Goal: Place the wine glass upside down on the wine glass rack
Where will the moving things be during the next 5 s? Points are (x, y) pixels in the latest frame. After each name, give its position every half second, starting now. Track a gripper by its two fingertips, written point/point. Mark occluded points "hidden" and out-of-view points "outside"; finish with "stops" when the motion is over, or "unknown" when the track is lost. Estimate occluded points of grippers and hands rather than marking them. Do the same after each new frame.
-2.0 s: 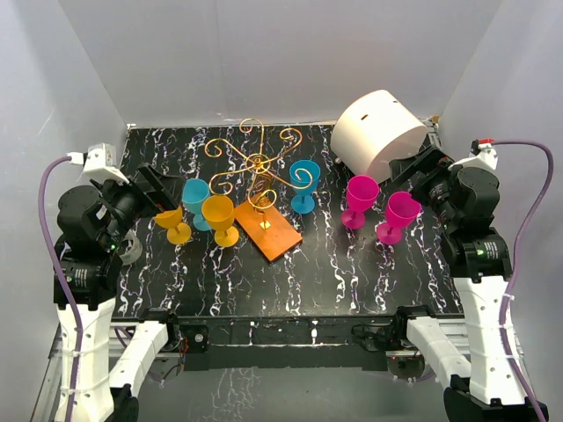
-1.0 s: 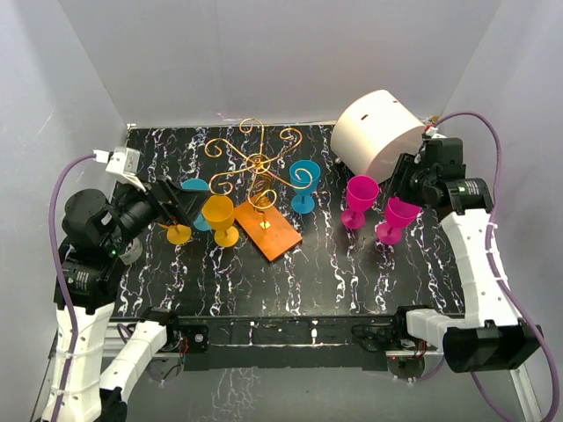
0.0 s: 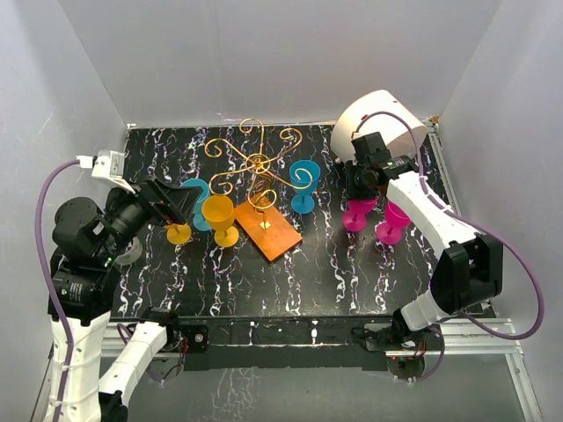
magenta plastic wine glass: (360, 202) (361, 199) (368, 165) (355, 115) (333, 92) (316, 89) (304, 90) (298, 89) (296, 90) (248, 87) (202, 94)
robot's left gripper: (173, 184)/(201, 186) (168, 177)/(196, 180) (185, 164)/(206, 174) (208, 127)/(213, 133) (250, 114)/(247, 105) (290, 103)/(293, 96) (283, 86)/(284, 78) (274, 73)/(274, 72) (271, 70)/(271, 69) (225, 67)/(226, 67) (188, 71)/(191, 70)
robot's right gripper: (347, 198)/(352, 198) (348, 194)/(349, 194) (366, 161)/(368, 161) (375, 113)/(376, 113) (345, 97)/(345, 97) (339, 95)/(340, 95) (325, 99)/(325, 99) (322, 102)/(321, 102) (322, 106)/(321, 104) (320, 111)/(324, 110) (307, 108)/(317, 105)

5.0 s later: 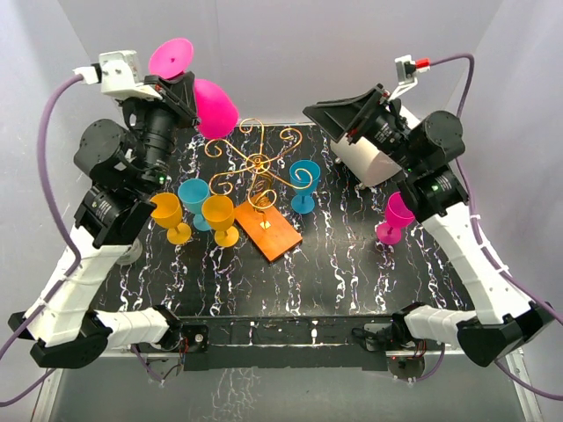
magenta plastic wine glass: (199, 95) (169, 136) (176, 158) (185, 165) (183, 165) (183, 156) (180, 152) (183, 150) (183, 147) (185, 149) (185, 142)
robot's left gripper: (188, 72)/(190, 72) (162, 117)/(165, 117) (171, 138)/(173, 139) (184, 147)/(187, 147) (184, 148)/(186, 148) (163, 160)/(194, 163) (154, 163)/(177, 150) (173, 151)/(193, 135) (180, 145)/(190, 133) (182, 133)/(186, 129) (182, 124)/(182, 124)
robot's right gripper: (306, 108)/(315, 105) (247, 110)/(256, 112) (196, 124)/(204, 129) (192, 130)/(198, 134) (187, 136)/(188, 136) (183, 122)/(184, 124) (179, 118)/(180, 119) (190, 129)/(191, 130) (194, 121)/(194, 122) (195, 125)/(196, 126) (201, 121)/(202, 125)

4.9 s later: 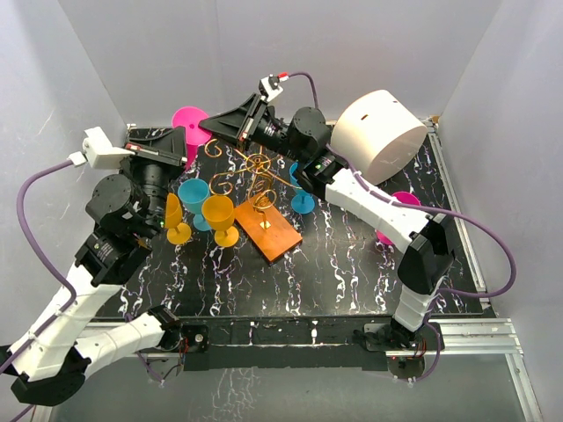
magenta plastic wine glass: (183, 144) (194, 131) (196, 126) (224, 132) (234, 141) (246, 142) (253, 137) (243, 131) (236, 135) (233, 141) (236, 146)
robot's left gripper: (180, 126)/(180, 126) (198, 115)/(198, 115) (204, 103)/(204, 103) (229, 115)/(229, 114) (239, 122)/(239, 122) (248, 123)/(248, 123) (256, 120)/(256, 120) (246, 110)/(246, 109) (239, 113)/(239, 113) (234, 119)/(234, 118) (227, 124)/(229, 123)
robot's right gripper: (201, 122)/(201, 124) (222, 108)/(224, 126) (258, 116)/(261, 135) (279, 140)/(285, 155) (278, 149)/(287, 163) (278, 150)/(286, 162) (288, 149)/(293, 157) (290, 147)/(294, 155) (290, 147)/(295, 155) (289, 150)/(295, 158) (293, 153)/(303, 164)

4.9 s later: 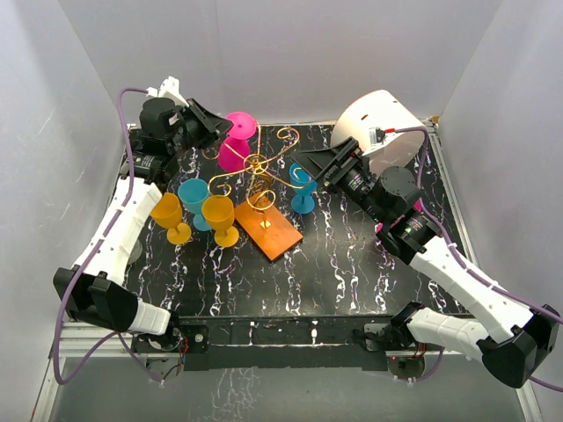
magenta plastic wine glass: (236, 146) (240, 147) (247, 148) stops
blue plastic wine glass: (304, 184) (304, 184) (304, 184) (304, 184) (304, 184) (305, 184) (308, 186) (320, 181) (344, 163) (359, 141) (359, 124)
robot's left gripper: (228, 124)/(230, 123) (218, 127)/(221, 124) (196, 126)/(208, 119) (153, 168)/(178, 162) (151, 169)/(180, 168) (153, 156)/(184, 158) (150, 149)/(183, 152) (151, 146)/(189, 153) (179, 135)/(209, 147) (220, 120)/(228, 116) (283, 132)/(290, 123)
robot's right gripper: (293, 152)/(302, 163) (307, 149)/(322, 162) (325, 156)/(347, 169) (331, 170)/(353, 179) (321, 160)/(340, 166) (314, 171)/(329, 173) (321, 177)/(325, 178) (334, 174)/(336, 174) (367, 161)/(369, 161) (388, 144)/(390, 144) (388, 129)/(389, 129)

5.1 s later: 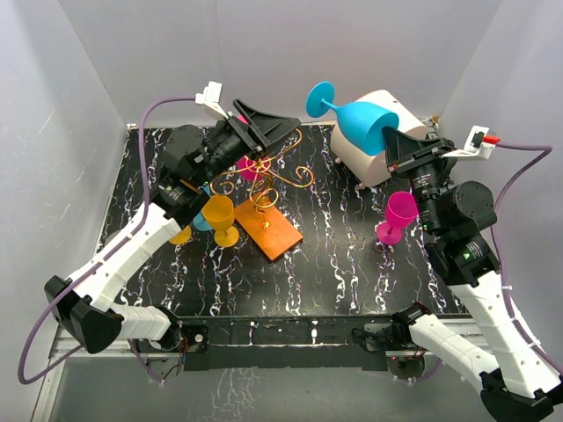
blue plastic wine glass: (357, 120) (349, 111) (348, 109) (344, 111) (339, 114) (318, 112) (316, 127) (319, 143) (322, 149) (325, 155) (331, 150)
robot's left gripper: (291, 131)/(298, 120) (316, 114)/(319, 100) (320, 95)/(321, 88) (321, 87)/(321, 85) (317, 86)/(317, 84) (295, 81)/(296, 80) (309, 101)/(310, 103) (322, 125)/(323, 128) (328, 133)/(329, 136) (334, 142)/(335, 145) (335, 142)/(336, 147)
robot's right gripper: (387, 126)/(388, 127) (379, 117)/(380, 117) (376, 116)/(377, 116) (369, 125)/(370, 125) (365, 134)/(372, 135) (371, 156)/(390, 154) (360, 139)/(378, 130) (354, 131)/(367, 122) (350, 117)/(361, 117) (342, 124)/(347, 126) (339, 131)/(339, 131)

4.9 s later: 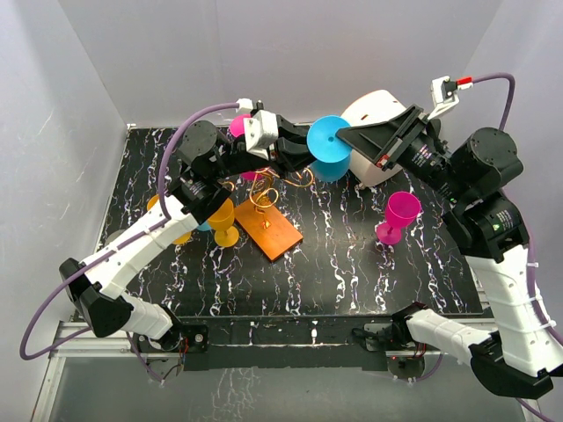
blue plastic wine glass: (330, 151) (342, 144) (332, 136) (315, 134) (298, 138) (284, 143) (287, 148) (297, 151) (304, 146) (300, 144) (289, 153)
robot's left gripper: (335, 142)/(336, 146) (314, 135)/(325, 165) (236, 147)/(261, 170) (212, 170)/(239, 185) (201, 171)/(230, 185) (201, 174)/(230, 187) (199, 172)/(228, 186) stops
robot's right gripper: (339, 130)/(339, 131) (348, 125)/(349, 125) (332, 111)/(333, 112) (309, 111)/(310, 112) (288, 112)/(289, 113) (278, 121)/(279, 122) (279, 124)/(280, 124) (287, 130)/(288, 130) (297, 122)/(298, 123) (290, 121)/(291, 122) (283, 114)/(294, 122)

